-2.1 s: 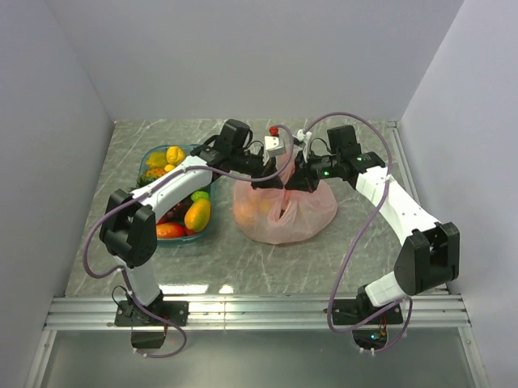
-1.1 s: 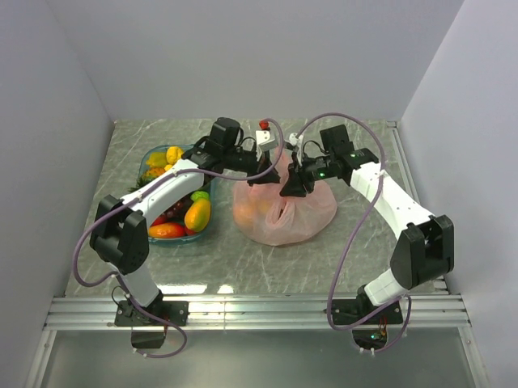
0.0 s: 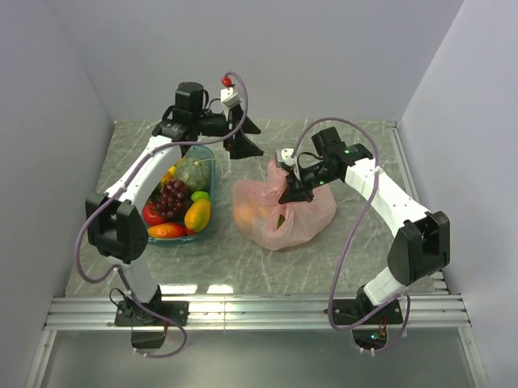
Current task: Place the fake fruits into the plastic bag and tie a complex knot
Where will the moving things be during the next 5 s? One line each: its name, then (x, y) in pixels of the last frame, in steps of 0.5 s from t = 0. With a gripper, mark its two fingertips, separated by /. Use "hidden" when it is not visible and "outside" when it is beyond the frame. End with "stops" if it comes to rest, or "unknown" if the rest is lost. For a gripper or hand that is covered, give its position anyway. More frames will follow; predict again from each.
robot's left gripper: (260, 133)/(263, 152) (274, 152)/(272, 168) (270, 166)/(269, 169) (254, 178)/(254, 178) (253, 160)/(257, 175) (274, 161)/(273, 174) (271, 167)/(271, 167) (265, 161)/(265, 161) (254, 180)/(254, 180) (279, 218)/(279, 218) (285, 199)/(285, 199)
robot's right gripper: (279, 202)/(279, 202) (279, 205)/(279, 205) (280, 205)/(280, 205) (281, 196)/(281, 196) (281, 203)/(281, 203) (279, 206)/(279, 206) (279, 206)/(279, 206) (280, 203)/(280, 201) (280, 201)/(280, 201) (282, 207)/(282, 207) (288, 197)/(288, 197)

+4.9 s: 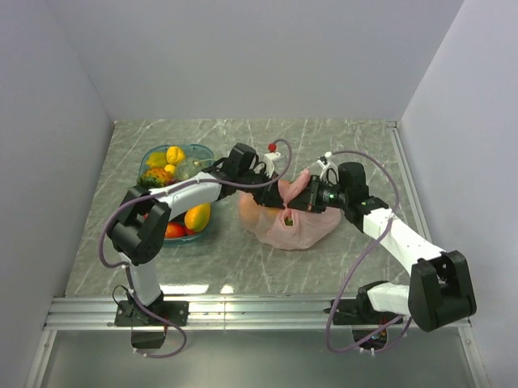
robot's left gripper: (284, 206)/(284, 206) (279, 193)/(279, 193) (292, 212)/(292, 212) (295, 204)/(295, 204) (295, 202)/(295, 202) (303, 213)/(303, 213) (296, 205)/(296, 205) (296, 210)/(296, 210) (297, 212)/(297, 212) (301, 210)/(301, 210) (303, 210)/(303, 210)
robot's right gripper: (288, 205)/(288, 205) (290, 191)/(290, 191) (291, 198)/(291, 198) (288, 202)/(302, 201) (320, 194)/(329, 191) (304, 222)/(315, 224) (281, 216)/(290, 218) (298, 211)/(306, 209) (289, 205)/(292, 205) (283, 209)/(293, 207) (274, 205)/(282, 205)

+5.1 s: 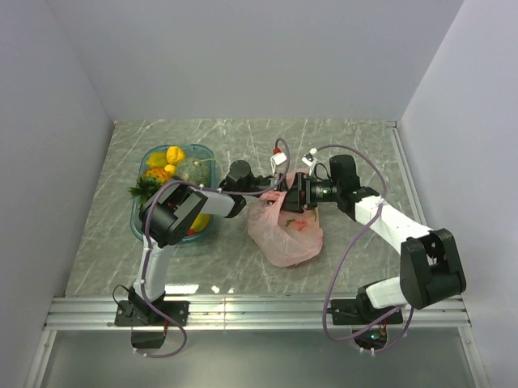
robot's left gripper: (304, 211)/(304, 211) (306, 214)/(306, 214) (306, 213)/(306, 213) (306, 214)/(306, 214) (305, 216)/(305, 216) (305, 215)/(305, 215) (300, 213)/(300, 213) (249, 184)/(253, 193) (263, 199)/(263, 221) (270, 196)/(272, 215) (270, 206)/(270, 206)
robot's right gripper: (275, 207)/(283, 207) (298, 216)/(309, 211) (303, 210)/(308, 209) (305, 209)/(305, 209) (307, 210)/(307, 210) (303, 211)/(307, 210) (304, 211)/(304, 211) (306, 211)/(306, 211) (299, 211)/(299, 211) (298, 212)/(298, 212) (305, 215)/(305, 215)

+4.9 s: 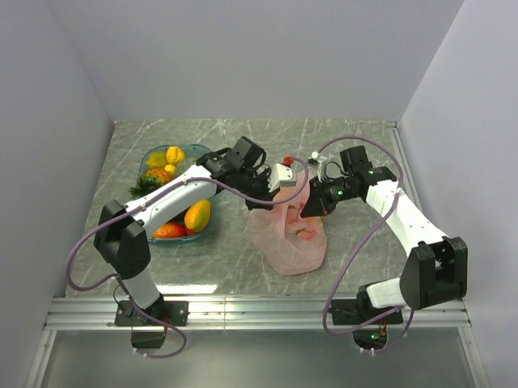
pink plastic bag: (289, 223) (290, 214) (292, 219) (291, 221) (292, 218) (294, 210) (292, 193) (289, 191) (289, 195) (289, 199) (289, 199)
robot's left gripper: (271, 208)/(271, 208) (251, 187)/(251, 187) (244, 203)/(244, 203) (243, 205)/(246, 216) (247, 207)/(249, 218) (244, 198)/(244, 198) (234, 168)/(234, 168) (229, 171)/(229, 171) (231, 181)/(231, 181) (220, 162)/(237, 177) (191, 146)/(213, 152)
robot's right gripper: (301, 215)/(301, 215) (322, 209)/(322, 209) (333, 220)/(333, 220) (325, 230)/(332, 220) (327, 228)/(332, 220) (332, 215)/(332, 215) (338, 191)/(338, 191) (339, 193)/(339, 193) (338, 197)/(338, 197) (332, 200)/(350, 189) (344, 184)/(369, 180)

